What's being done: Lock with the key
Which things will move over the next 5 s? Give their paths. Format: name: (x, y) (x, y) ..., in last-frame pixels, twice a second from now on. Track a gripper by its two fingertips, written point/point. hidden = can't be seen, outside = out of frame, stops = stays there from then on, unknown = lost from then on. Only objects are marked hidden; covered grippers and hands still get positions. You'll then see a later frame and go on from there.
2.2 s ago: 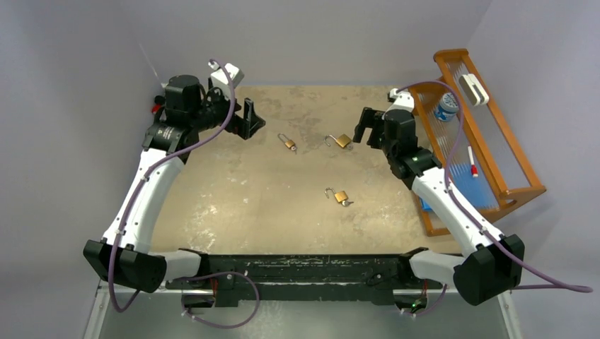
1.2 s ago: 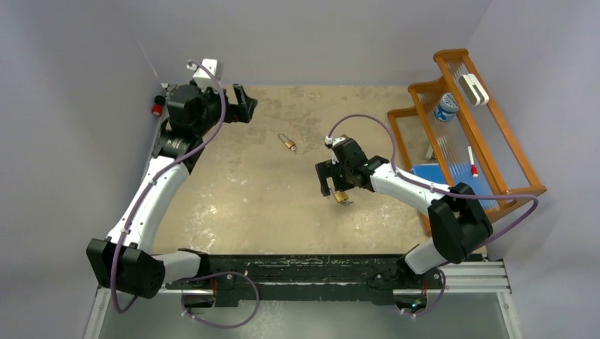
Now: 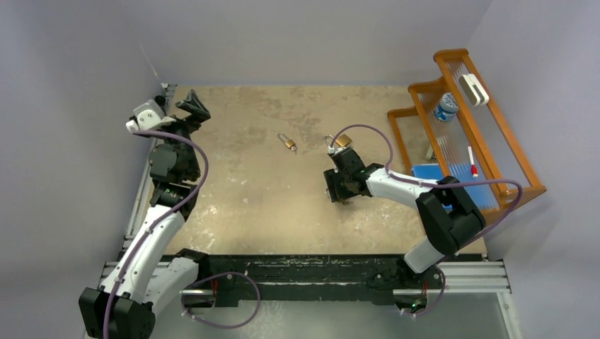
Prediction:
wide brass padlock: (338, 196) (336, 195) (324, 185) (310, 170) (294, 152) (295, 152) (297, 148) (297, 147) (289, 131) (279, 113) (274, 103)
small silver keys: (344, 202) (340, 202) (333, 194) (322, 180) (307, 161) (307, 161) (310, 155) (308, 155) (300, 138) (290, 119) (285, 109)
robot's left gripper: (161, 106)/(191, 90) (189, 70)/(226, 74) (226, 83)/(252, 104) (255, 124)/(272, 132) (271, 125)/(282, 135) (281, 135)/(288, 141) (285, 141)/(290, 146) (290, 139)/(290, 139) (293, 133)/(293, 133) (269, 101)/(270, 101) (264, 97)/(264, 98)
robot's right gripper: (332, 197)/(347, 192) (335, 195)/(341, 193) (331, 195)/(339, 193) (304, 164)/(310, 159) (295, 154)/(300, 148) (295, 154)/(300, 148) (296, 144)/(301, 138) (295, 145)/(300, 139) (293, 147)/(310, 129) (313, 137)/(323, 113) (305, 117)/(304, 92)

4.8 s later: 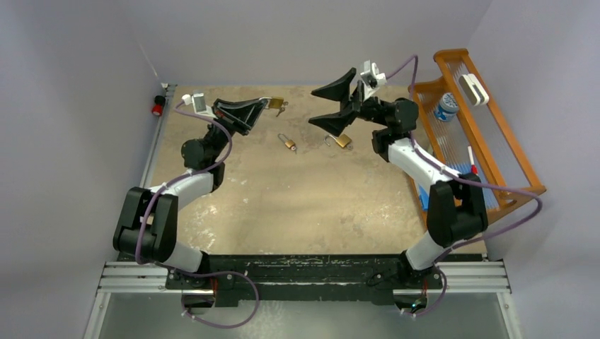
wide brass padlock: (274, 103) (275, 104) (278, 107) (278, 107) (280, 109) (290, 113) (295, 113) (295, 112) (296, 111) (296, 108) (295, 104)
robot's left gripper: (265, 98)/(265, 99) (267, 99)/(267, 99) (271, 102)/(271, 103) (271, 102)/(271, 103) (272, 104)/(272, 105) (264, 93)/(271, 107) (283, 106)/(287, 115) (287, 112)/(287, 113) (289, 113)/(289, 113) (290, 109)/(290, 109) (290, 106)/(291, 106)
robot's right gripper: (309, 119)/(311, 93) (288, 121)/(288, 98) (283, 114)/(284, 93) (277, 114)/(277, 103) (277, 111)/(277, 109) (294, 115)/(293, 113) (295, 115)/(294, 114) (295, 115)/(294, 114) (295, 114)/(295, 113) (293, 111)/(293, 109) (290, 106)/(289, 104)

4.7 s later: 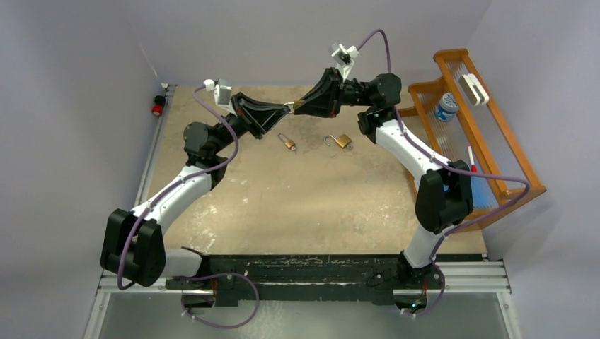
wide brass padlock: (296, 107) (294, 101) (293, 108) (295, 110) (294, 109) (293, 110) (291, 112) (289, 112) stops
robot's right gripper: (292, 110)/(292, 108) (289, 105)/(288, 103) (292, 113)/(292, 111) (290, 112)/(290, 110) (290, 113)/(290, 111) (292, 112)/(292, 110) (301, 113)/(301, 101) (308, 112)/(308, 100) (308, 115)/(307, 102) (301, 114)/(300, 110) (302, 114)/(302, 114)

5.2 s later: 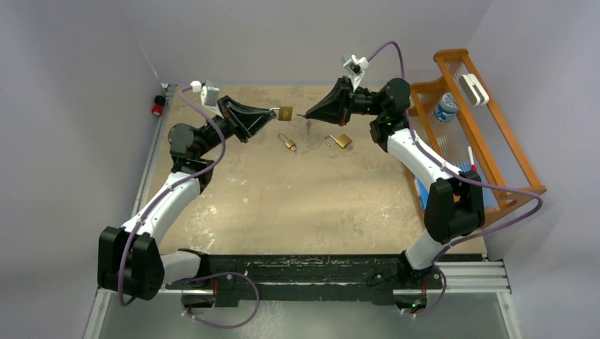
wide brass padlock: (282, 113) (255, 106) (228, 107) hidden (244, 122) (243, 126) stops
small silver keys: (306, 120) (294, 111) (271, 100) (264, 114) (255, 127) (254, 133) stops
robot's left gripper: (274, 111)/(274, 112) (248, 104)/(249, 105) (225, 105)/(226, 105) (234, 111)/(236, 111) (240, 114)/(241, 115) (240, 124)/(241, 124) (229, 117)/(246, 119) (233, 80)/(254, 91) (228, 80)/(252, 89) (233, 84)/(254, 101) (226, 80)/(249, 95)
robot's right gripper: (307, 114)/(307, 113) (295, 109)/(295, 109) (271, 95)/(271, 95) (263, 113)/(264, 113) (253, 121)/(253, 121) (253, 129)/(254, 129) (257, 131)/(266, 128) (281, 113)/(298, 105) (290, 142)/(303, 135) (286, 148)/(298, 140) (287, 144)/(294, 139)

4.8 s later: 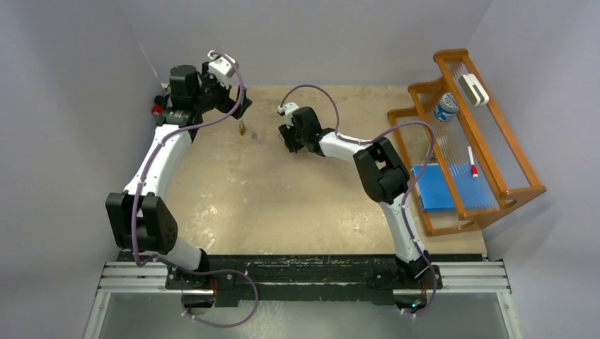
long-shackle brass padlock: hidden (292, 151) (291, 128) (294, 123) (295, 124) (295, 123) (294, 120) (299, 103) (300, 96) stops
robot's left gripper: (229, 85)/(251, 101) (226, 80)/(250, 92) (255, 85)/(269, 101) (284, 98)/(286, 118) (286, 108)/(287, 120) (286, 115)/(286, 116) (286, 113)/(286, 114) (289, 93)/(289, 94) (288, 86)/(288, 87) stops
robot's right gripper: (287, 145)/(295, 139) (288, 147)/(293, 143) (296, 123)/(300, 119) (298, 124)/(300, 121) (298, 126)/(300, 122) (298, 123)/(300, 120) (301, 121)/(311, 104) (318, 127)/(329, 107) (316, 127)/(325, 102) (313, 104)/(317, 83) (312, 100)/(314, 83)

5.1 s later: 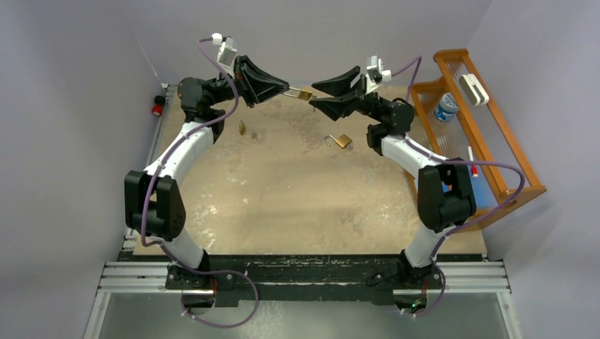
long-shackle brass padlock: (300, 94) (301, 94) (305, 95) (313, 94) (313, 94) (313, 93) (313, 89) (311, 87) stops
robot's left gripper: (289, 84)/(289, 85) (290, 84)/(290, 85) (287, 76)/(289, 93) (292, 81)/(293, 97) (302, 88)/(302, 93) (304, 90)/(304, 91) (304, 85)/(304, 86) stops
robot's right gripper: (310, 100)/(312, 84) (305, 94)/(306, 90) (317, 92)/(317, 91) (321, 93)/(321, 92) (321, 93)/(320, 92) (320, 92)/(320, 91) (319, 89)/(319, 88) (315, 85)/(315, 84) (316, 87)/(316, 86) (314, 83)/(314, 82) (313, 82)/(313, 81)

